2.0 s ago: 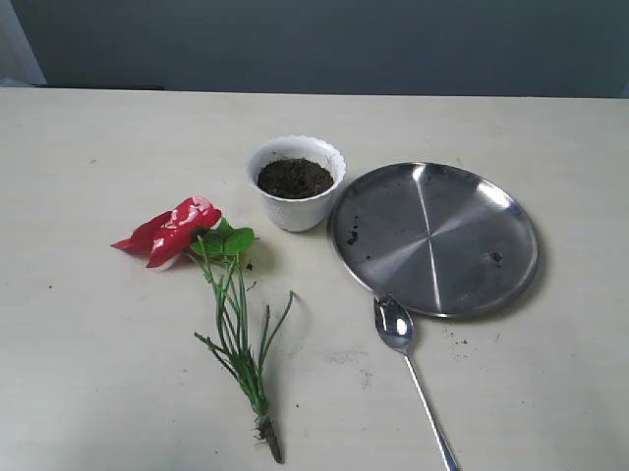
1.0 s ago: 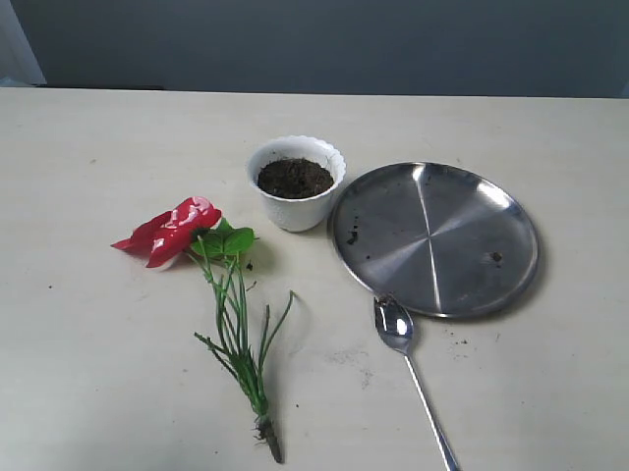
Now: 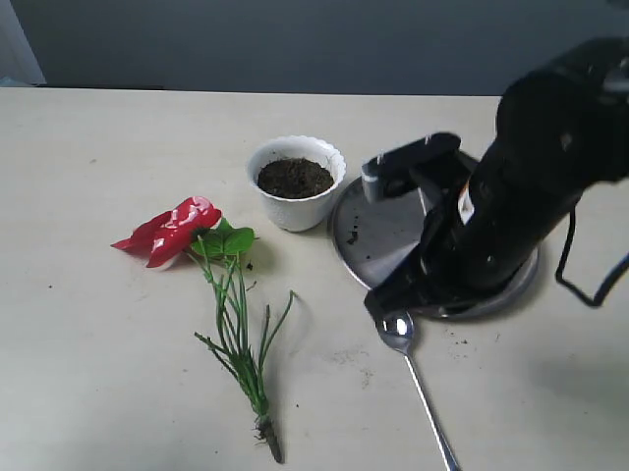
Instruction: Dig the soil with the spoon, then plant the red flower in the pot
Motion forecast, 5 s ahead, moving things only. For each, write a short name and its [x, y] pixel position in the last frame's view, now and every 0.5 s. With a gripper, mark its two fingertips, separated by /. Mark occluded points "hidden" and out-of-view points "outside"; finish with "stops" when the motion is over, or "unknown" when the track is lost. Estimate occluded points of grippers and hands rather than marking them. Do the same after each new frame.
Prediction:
metal spoon: [414, 377] [414, 377] [414, 377] [419, 384] [411, 281] [388, 129] [365, 106] [338, 124] [318, 111] [321, 88] [332, 114]
robot's right gripper: [431, 307]/[431, 307] [413, 377]/[433, 367] [403, 403]/[438, 385] [425, 397]/[429, 395] [400, 312]/[403, 310] [409, 53]/[410, 48] [362, 118]/[360, 115] [338, 137]/[336, 135] [321, 101]/[318, 98] [322, 92]/[319, 89] [337, 123]/[335, 121]

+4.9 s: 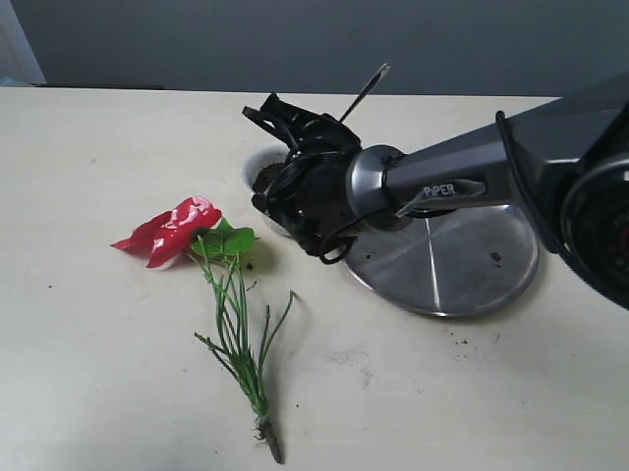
metal spoon: [334, 128] [324, 62] [341, 111] [373, 158] [409, 204] [437, 240] stops
red flower with green stems: [214, 309] [214, 309] [214, 309] [214, 309] [214, 309] [214, 309] [214, 309] [214, 309] [215, 322] [216, 323] [189, 225]
robot's right gripper: [335, 130]/[333, 128] [323, 66]/[321, 62] [343, 139]/[340, 136] [437, 122]/[440, 120] [440, 232]/[443, 231] [429, 248]/[454, 237] [299, 164]/[340, 156] [203, 240]/[245, 223] [219, 280]/[258, 264] [236, 284]/[241, 282] [173, 195]/[179, 193]

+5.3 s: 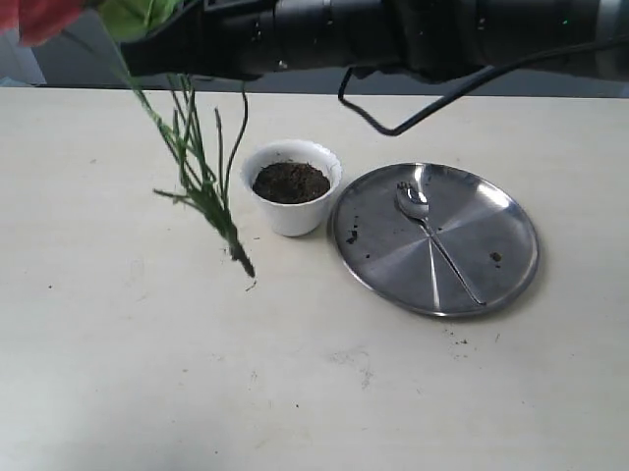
red flower with green stems: [147, 93] [259, 24] [294, 9] [276, 27] [279, 45] [279, 61] [269, 72] [264, 80] [265, 82] [265, 85] [270, 85]
robot's right gripper: [152, 37]/[159, 35] outside outside outside outside [309, 22]/[313, 21] [293, 59]/[296, 57] [297, 71]/[300, 69] [299, 75]/[302, 73] [301, 79]/[304, 77] [302, 79]/[304, 77]

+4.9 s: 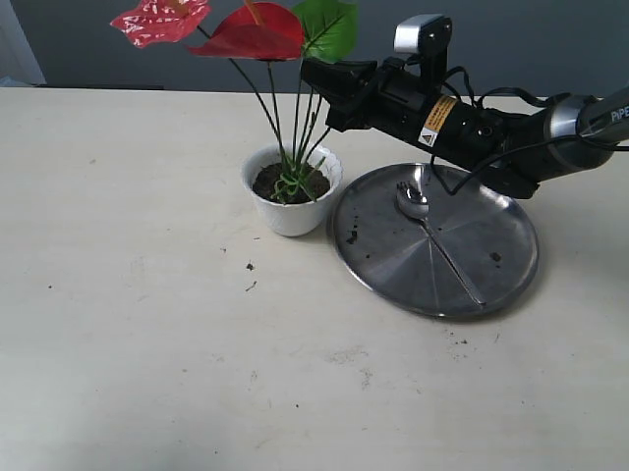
red flower with green stems: [265, 87] [283, 77] [289, 71] [280, 73] [269, 73] stops
robot's right gripper: [301, 79]/[304, 77] [300, 85]/[307, 82] [294, 114]/[310, 105] [292, 92]/[308, 83] [288, 66]/[305, 56] [386, 19]/[386, 19] [486, 162]/[486, 162] [527, 106]/[527, 106] outside outside outside

